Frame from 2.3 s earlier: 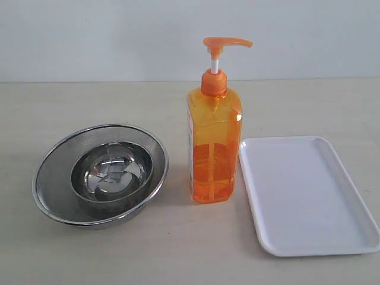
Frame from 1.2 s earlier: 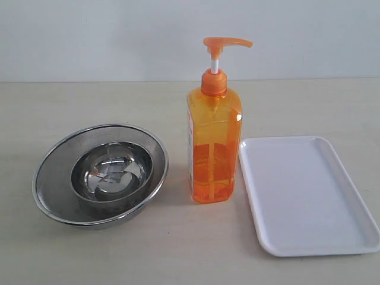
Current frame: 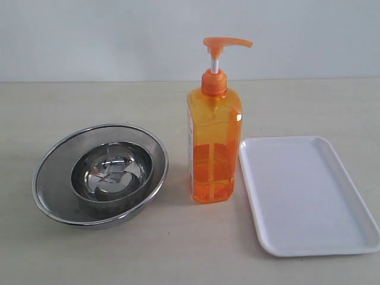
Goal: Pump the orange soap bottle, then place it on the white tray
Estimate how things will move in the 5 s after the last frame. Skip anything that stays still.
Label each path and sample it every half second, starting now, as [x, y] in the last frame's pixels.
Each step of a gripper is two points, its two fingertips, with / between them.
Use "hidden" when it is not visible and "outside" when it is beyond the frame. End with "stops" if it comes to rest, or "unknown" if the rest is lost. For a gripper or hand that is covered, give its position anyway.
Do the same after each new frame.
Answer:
orange soap pump bottle: [214, 134] [214, 134] [214, 134] [214, 134] [214, 134] [214, 134] [214, 134] [214, 134] [216, 129] [217, 126] [217, 126]
robot's right gripper: outside outside [346, 94]/[346, 94] [361, 113]/[361, 113] [372, 49]/[378, 49] [261, 103]/[268, 101] [233, 152]/[279, 133] [199, 179]/[239, 158] [192, 148]/[233, 133] [201, 154]/[242, 133] [201, 154]/[242, 133]

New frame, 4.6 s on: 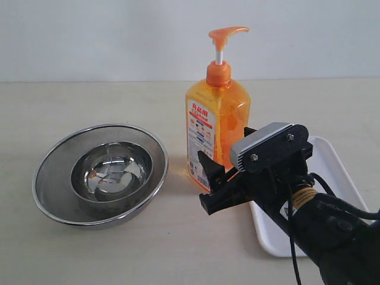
orange soap pump bottle: [217, 126] [217, 126] [217, 126] [217, 126] [215, 126] [197, 135] [197, 140] [192, 137] [190, 137] [187, 136] [187, 136]
robot's right gripper: [201, 154]/[242, 133] [201, 153]/[242, 133] [204, 150]/[258, 122] [190, 121]/[243, 97] [183, 125]/[223, 106] [174, 130]/[206, 114] [171, 140]/[205, 118] [169, 140]/[201, 115] [168, 140]/[199, 114] [167, 142]/[198, 115] [166, 144]/[195, 116]

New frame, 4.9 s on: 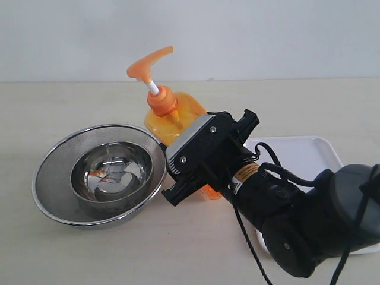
robot's left gripper: outside [32, 43]/[33, 41] [140, 22]/[141, 21] [176, 45]/[177, 45] [185, 52]/[187, 52] [159, 53]/[161, 54] [133, 52]/[136, 53] [131, 71]/[133, 72] [118, 52]/[120, 53] [160, 36]/[162, 37] [144, 55]/[146, 56]

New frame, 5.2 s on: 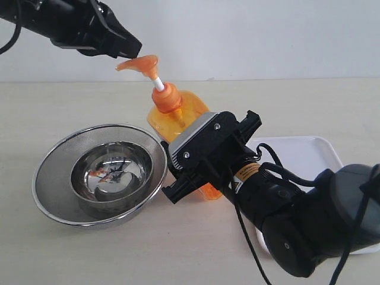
orange soap pump bottle: [188, 136] [183, 135] [182, 136] [182, 136] [182, 136] [182, 136] [184, 135] [185, 134] [185, 134] [180, 137] [175, 138]
metal mesh strainer bowl: [100, 175] [100, 175] [100, 175] [100, 175] [100, 175] [100, 175] [100, 175] [100, 175] [100, 175] [100, 175] [91, 177]
small steel bowl: [112, 175] [112, 175] [112, 175] [112, 175] [112, 175] [112, 175] [112, 175] [112, 175] [112, 175] [112, 175] [104, 176]
robot's left gripper: [138, 48]/[140, 50] [118, 61]/[120, 62] [116, 53]/[118, 54] [117, 68]/[119, 69] [110, 36]/[112, 37] [132, 53]/[134, 54] [141, 61]/[143, 62] [143, 69]/[145, 69] [143, 73]/[145, 73] [131, 67]/[133, 68] [116, 60]/[118, 61]
robot's right gripper: [166, 143]/[197, 116] [164, 143]/[193, 114] [162, 144]/[191, 115] [162, 145]/[190, 115] [162, 145]/[190, 115] [162, 145]/[190, 115] [164, 144]/[192, 115] [163, 144]/[191, 114] [161, 145]/[189, 115] [157, 147]/[185, 117] [152, 149]/[180, 119]

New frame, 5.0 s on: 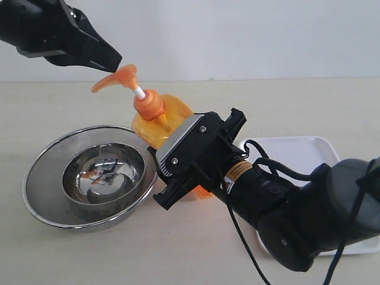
orange soap pump bottle: [175, 138] [181, 135] [181, 135] [183, 135] [184, 134] [183, 135] [180, 135] [179, 136] [179, 136] [184, 135] [189, 134]
robot's left gripper: [116, 60]/[118, 61] [135, 65]/[137, 66] [135, 67]/[137, 67] [135, 74]/[137, 75] [136, 77]/[138, 78] [136, 77]/[138, 78] [122, 69]/[125, 70] [108, 49]/[110, 50] [97, 13]/[100, 14] outside outside
robot's right gripper: [152, 149]/[180, 119] [157, 146]/[185, 117] [158, 145]/[186, 116] [158, 145]/[187, 116] [160, 145]/[188, 115] [160, 145]/[188, 115] [156, 147]/[183, 117] [152, 149]/[180, 118] [156, 144]/[186, 117] [160, 140]/[192, 116] [165, 133]/[199, 115]

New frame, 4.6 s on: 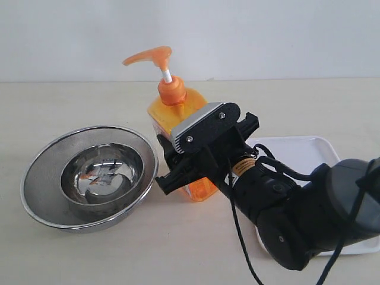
orange soap pump bottle: [185, 135] [189, 133] [194, 132] [212, 110] [273, 80] [302, 91] [309, 108] [296, 131] [290, 133] [283, 134] [278, 135]
robot's right gripper: [161, 138]/[194, 115] [166, 132]/[201, 115] [170, 126]/[205, 112] [183, 102]/[222, 90] [246, 62]/[296, 50] [276, 77]/[322, 70] [282, 92]/[329, 83] [268, 125]/[309, 115] [265, 124]/[306, 116] [258, 125]/[298, 117] [254, 125]/[293, 118]

